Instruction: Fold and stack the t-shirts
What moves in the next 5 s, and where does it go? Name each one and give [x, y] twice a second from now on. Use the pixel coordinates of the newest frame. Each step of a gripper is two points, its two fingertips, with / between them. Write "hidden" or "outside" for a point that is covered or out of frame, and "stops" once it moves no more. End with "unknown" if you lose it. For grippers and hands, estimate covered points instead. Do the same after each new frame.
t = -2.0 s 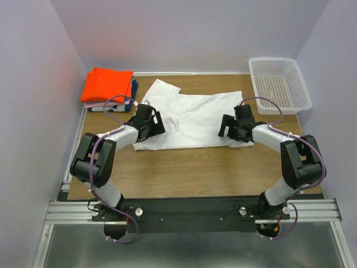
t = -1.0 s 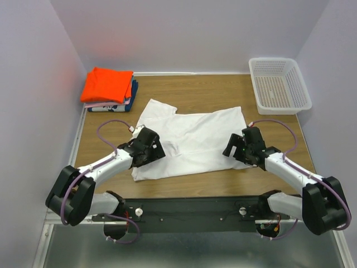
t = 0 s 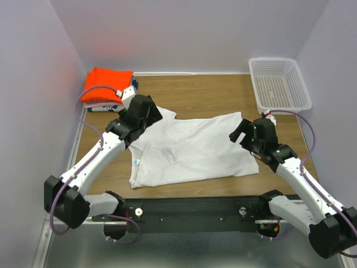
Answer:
white t-shirt: [191, 149] [191, 149] [191, 149] [191, 148] [191, 148] [191, 148] [191, 148] [191, 148] [192, 149] [193, 151] [195, 155]
robot's left gripper: [140, 121]/[157, 113] [138, 89]/[154, 82] [147, 104]/[157, 101] [146, 106]/[154, 104] [151, 104]/[151, 104] [152, 107]/[152, 107] [152, 105]/[152, 105] [152, 107]/[152, 107] [151, 115]/[151, 115] [150, 124]/[150, 124] [147, 140]/[147, 140]
robot's right gripper: [231, 135]/[247, 143] [234, 135]/[250, 144] [236, 138]/[252, 146] [236, 138]/[253, 146] [235, 132]/[252, 140] [230, 107]/[245, 113] [234, 109]/[244, 113] [241, 112]/[241, 112] [243, 115]/[243, 115] [245, 120]/[245, 120] [248, 123]/[248, 123]

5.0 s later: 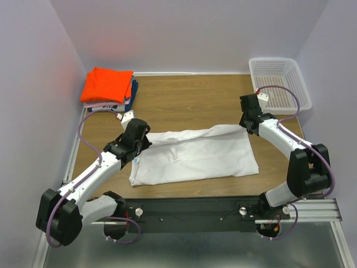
robot's left gripper: [147, 140]/[147, 140] [145, 143]/[145, 143] [143, 153]/[143, 153] [143, 158]/[143, 158] [140, 159]/[144, 154] [144, 158]/[157, 149] [145, 157]/[160, 149] [140, 157]/[154, 148] [139, 156]/[154, 148] [147, 136]/[161, 129] [170, 104]/[184, 100]
robot's right gripper: [248, 123]/[248, 123] [249, 121]/[249, 121] [251, 138]/[251, 138] [250, 150]/[251, 150] [246, 142]/[262, 152] [215, 133]/[230, 137] [197, 149]/[212, 148] [205, 162]/[220, 160] [202, 143]/[218, 143] [205, 160]/[221, 159] [195, 173]/[209, 169]

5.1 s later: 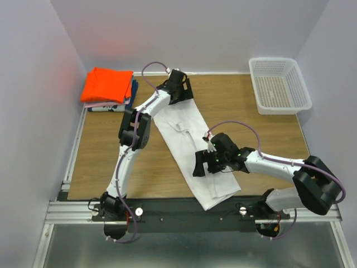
white t-shirt: [196, 151] [195, 150] [194, 150] [194, 148] [194, 137] [193, 126] [190, 125] stops
robot's left gripper: [176, 101]/[190, 97] [192, 98]/[205, 94] [188, 84]/[202, 82] [156, 122]/[171, 119] [152, 142]/[167, 140] [153, 143]/[168, 141] [169, 163]/[183, 164] [181, 174]/[192, 176] [191, 177]/[191, 177] [190, 174]/[190, 174] [188, 173]/[188, 173]
robot's right gripper: [193, 175]/[207, 171] [181, 179]/[194, 173] [187, 156]/[203, 151] [183, 135]/[200, 133] [182, 129]/[198, 128] [181, 109]/[196, 113] [187, 113]/[204, 116] [210, 140]/[227, 144] [213, 148]/[230, 151] [214, 162]/[231, 163] [217, 164]/[227, 164]

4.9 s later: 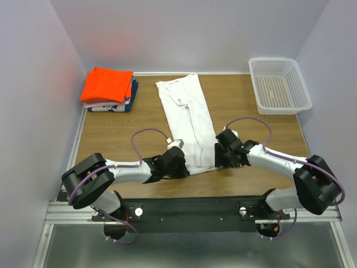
white t-shirt: [190, 124] [190, 124] [189, 122] [187, 118] [187, 111] [187, 109] [187, 107] [187, 106] [187, 106] [186, 106] [187, 111]
robot's left gripper: [188, 173]/[188, 173] [187, 173]/[187, 173] [185, 177]/[185, 177] [184, 159]/[184, 159] [179, 128]/[179, 128] [173, 117]/[173, 117] [170, 115]/[170, 115] [168, 114]/[168, 114] [163, 108]/[174, 106] [174, 119]/[189, 119] [179, 128]/[194, 128]
robot's right gripper: [215, 165]/[228, 165] [221, 163]/[222, 163] [218, 167]/[218, 167] [209, 145]/[209, 145] [203, 121]/[203, 121] [201, 108]/[201, 108] [200, 105]/[200, 105] [197, 105]/[197, 105] [189, 100]/[204, 102] [189, 109]/[204, 112] [197, 118]/[212, 122]

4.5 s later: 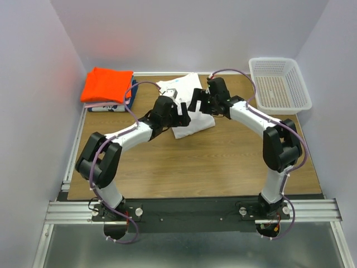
white t-shirt: [186, 106] [187, 111] [187, 116] [186, 123] [187, 125] [187, 127] [187, 126] [187, 127] [189, 129] [193, 133] [193, 136]
robot's left gripper: [174, 119]/[189, 119] [179, 128]/[194, 128] [175, 133]/[190, 133] [168, 146]/[184, 147] [159, 157]/[175, 155] [165, 161]/[173, 160] [172, 160]/[172, 160] [173, 159]/[173, 159] [172, 163]/[172, 163] [174, 158]/[174, 158] [174, 148]/[174, 148]
robot's right gripper: [189, 109]/[204, 112] [197, 118]/[212, 122] [200, 122]/[214, 128] [198, 142]/[213, 146] [205, 142]/[219, 147] [206, 148]/[221, 154] [210, 152]/[219, 155] [211, 150]/[215, 151] [215, 155]/[215, 155] [215, 153]/[215, 153] [215, 148]/[215, 148]

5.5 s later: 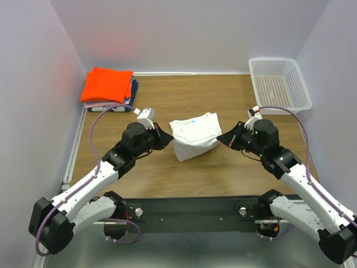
white t-shirt: [195, 136] [197, 134] [198, 130] [198, 128] [197, 127] [196, 127] [196, 127] stops
robot's left gripper: [173, 136]/[173, 136] [172, 126]/[172, 126] [171, 117]/[171, 117] [171, 113]/[171, 113] [169, 113]/[169, 113] [160, 113]/[174, 109] [178, 113]/[193, 112] [175, 127]/[189, 126] [174, 119]/[189, 117] [177, 125]/[191, 123] [174, 124]/[188, 122]
robot's right gripper: [218, 137]/[218, 137] [217, 124]/[217, 124] [215, 111]/[215, 111] [212, 107]/[212, 107] [209, 109]/[209, 109] [201, 103]/[214, 109] [201, 118]/[212, 124] [202, 132]/[213, 139] [201, 119]/[211, 124] [196, 117]/[205, 123] [199, 124]/[207, 128]

